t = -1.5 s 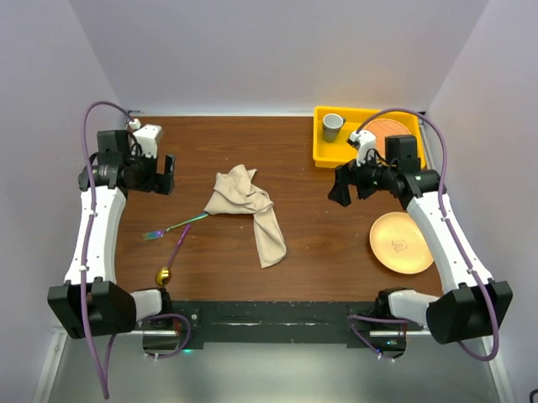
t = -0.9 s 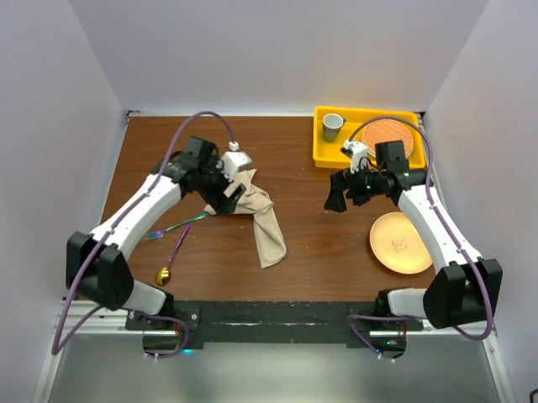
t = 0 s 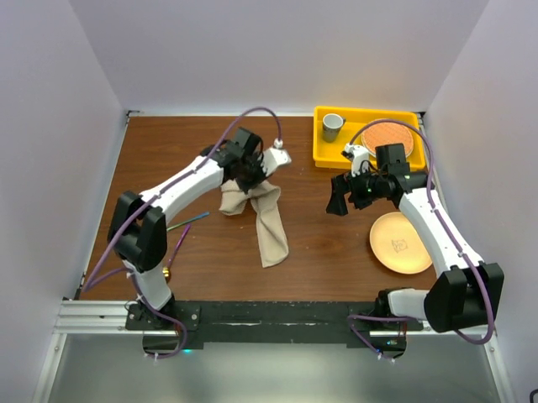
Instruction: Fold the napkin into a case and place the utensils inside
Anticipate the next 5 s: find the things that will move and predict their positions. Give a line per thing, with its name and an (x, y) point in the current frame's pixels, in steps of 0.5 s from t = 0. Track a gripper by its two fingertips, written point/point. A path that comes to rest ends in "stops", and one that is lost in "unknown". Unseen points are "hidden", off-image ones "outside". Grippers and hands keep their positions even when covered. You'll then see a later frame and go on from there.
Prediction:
beige cloth napkin: (259, 213) (257, 221) (255, 228) (254, 232) (254, 232) (255, 231) (287, 181) (262, 203) (251, 213) stops
robot's left gripper: (255, 187)/(255, 187) (242, 179)/(242, 179) (212, 201)/(220, 220) (226, 171)/(239, 181) (233, 171)/(245, 178) (247, 180)/(247, 180) (247, 147)/(247, 147) (212, 160)/(212, 160) (205, 194)/(205, 194) (194, 199)/(194, 199) (190, 199)/(190, 199)
robot's right gripper: (328, 210)/(348, 200) (327, 209)/(347, 199) (322, 207)/(339, 201) (298, 203)/(310, 198) (292, 213)/(304, 208) (299, 213)/(299, 213) (332, 160)/(332, 160) (288, 209)/(297, 195) (300, 224)/(312, 211) (248, 248)/(259, 229) (240, 249)/(249, 230)

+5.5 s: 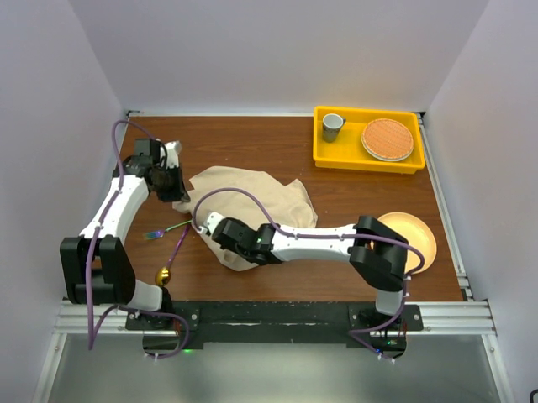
beige cloth napkin: (249, 213) (248, 213) (247, 213) (248, 205) (249, 189) (257, 166) (269, 172) (267, 225) (253, 250) stops
robot's left gripper: (188, 199)/(188, 199) (187, 180)/(187, 180) (189, 189)/(189, 189) (189, 190)/(189, 190) (186, 179)/(186, 179) (176, 106)/(176, 106) (159, 126)/(159, 126) (165, 120)/(165, 120) (169, 143)/(189, 147) (176, 161)/(195, 171) (185, 182)/(199, 191)
robot's right gripper: (247, 238)/(247, 238) (252, 203)/(267, 185) (240, 246)/(250, 227) (244, 243)/(251, 231) (268, 198)/(268, 198) (317, 107)/(318, 107) (378, 125)/(378, 125) (378, 116)/(378, 116) (333, 156)/(356, 141) (317, 203)/(330, 187) (318, 227)/(326, 218)

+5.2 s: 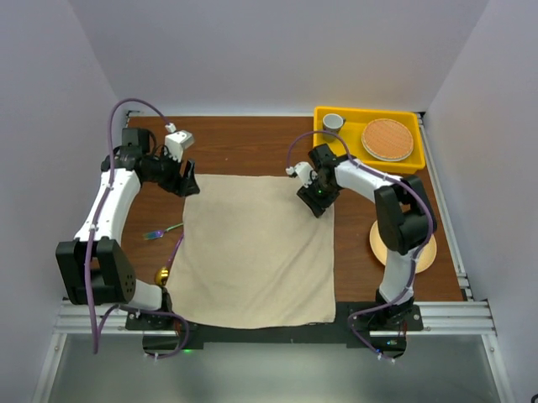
robot's left gripper: (184, 182)/(199, 190) (179, 175)/(196, 183) (178, 173)/(192, 176) (178, 172)/(191, 175) (183, 170)/(191, 172) (188, 171)/(198, 172) (201, 173)/(201, 173) (196, 155)/(196, 155) (224, 205)/(224, 205) (225, 206)/(229, 212) (226, 212)/(231, 222)
robot's right gripper: (317, 215)/(325, 207) (321, 197)/(332, 186) (320, 189)/(332, 180) (327, 200)/(334, 195) (335, 198)/(344, 194) (328, 182)/(342, 178) (330, 179)/(344, 175) (328, 180)/(343, 177) stops

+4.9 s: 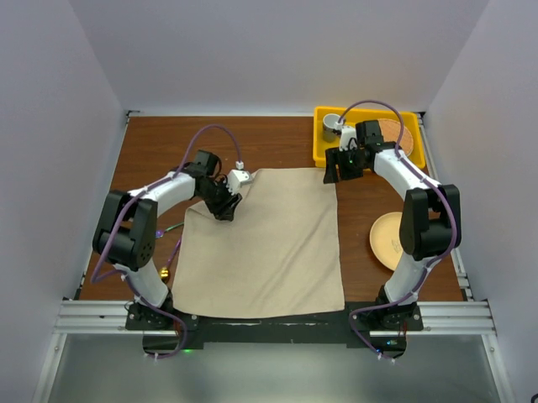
robot's left gripper: (227, 210)/(233, 219) (223, 210)/(228, 223) (228, 213)/(232, 225) (227, 217)/(229, 223) (229, 213)/(229, 213) (207, 221)/(207, 221) (190, 198)/(190, 198) (191, 186)/(191, 186) (194, 181)/(194, 181) stops
robot's right gripper: (325, 182)/(339, 179) (325, 183)/(339, 180) (325, 190)/(339, 187) (325, 196)/(339, 193) (325, 197)/(339, 194) (324, 189)/(345, 182) (323, 190)/(340, 180) (322, 195)/(337, 186) (336, 209)/(341, 187) (335, 206)/(333, 188) (330, 208)/(326, 193)

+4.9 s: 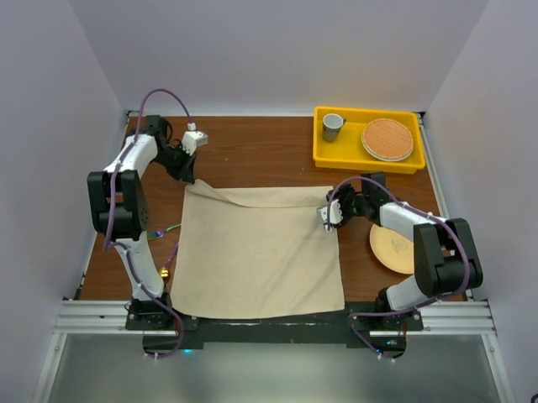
beige cloth napkin: (259, 253) (259, 251) (259, 247) (260, 240) (264, 243) (266, 252) (264, 250) (264, 250) (264, 250) (264, 249) (268, 236)
robot's left gripper: (194, 182)/(194, 182) (195, 182)/(195, 182) (195, 168)/(195, 168) (195, 144)/(195, 144) (197, 170)/(197, 170) (190, 211)/(190, 211) (191, 188)/(191, 188) (194, 180)/(194, 180) (195, 178)/(195, 178) (195, 178)/(195, 178) (197, 167)/(197, 167)
robot's right gripper: (332, 208)/(328, 193) (324, 198)/(324, 196) (324, 167)/(324, 167) (344, 134)/(344, 134) (330, 176)/(341, 165) (325, 182)/(340, 168) (327, 200)/(338, 184) (328, 200)/(339, 191) (323, 203)/(334, 202) (328, 198)/(328, 198) (343, 169)/(343, 169)

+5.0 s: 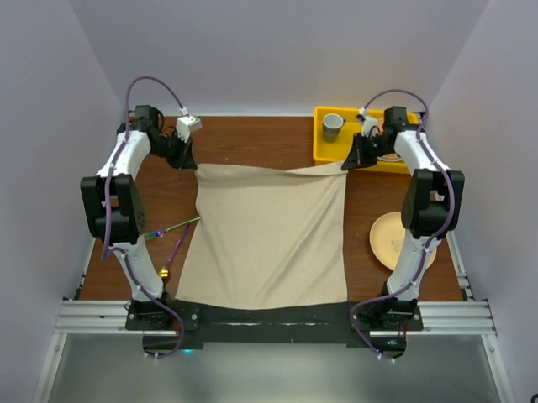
beige cloth napkin: (268, 237) (276, 223) (278, 235) (278, 236) (278, 236) (278, 236) (278, 234) (277, 231) stops
robot's left gripper: (197, 167)/(197, 167) (195, 166)/(195, 166) (195, 240)/(195, 240) (204, 209)/(204, 209) (204, 208)/(204, 208) (203, 206)/(203, 206) (206, 209)/(206, 209) (211, 210)/(211, 210) (212, 195)/(212, 195) (193, 206)/(193, 206) (195, 226)/(195, 226)
robot's right gripper: (343, 169)/(343, 169) (348, 179)/(348, 179) (358, 227)/(358, 227) (351, 210)/(359, 210) (354, 202)/(366, 195) (348, 197)/(355, 189) (346, 210)/(346, 209) (343, 220)/(343, 220) (344, 211)/(344, 211) (349, 217)/(349, 217) (350, 234)/(350, 234)

